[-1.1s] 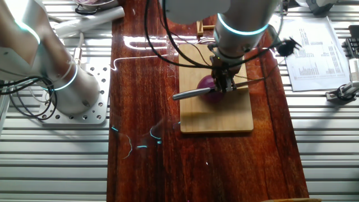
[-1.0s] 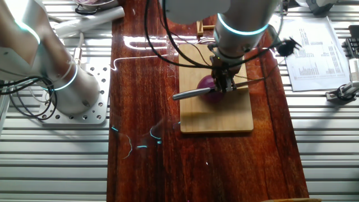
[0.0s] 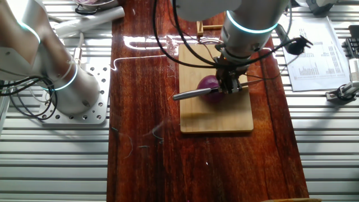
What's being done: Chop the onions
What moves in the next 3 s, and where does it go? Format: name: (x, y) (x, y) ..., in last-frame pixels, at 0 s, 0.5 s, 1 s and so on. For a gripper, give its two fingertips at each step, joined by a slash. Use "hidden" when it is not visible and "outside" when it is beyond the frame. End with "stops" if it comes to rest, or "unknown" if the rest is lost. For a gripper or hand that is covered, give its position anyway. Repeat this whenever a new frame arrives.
gripper: (221, 90)/(221, 90) (222, 91)/(222, 91) (222, 88)/(222, 88) (224, 86)/(224, 86) (231, 75)/(231, 75) (230, 80)/(230, 80) (227, 84)/(227, 84)

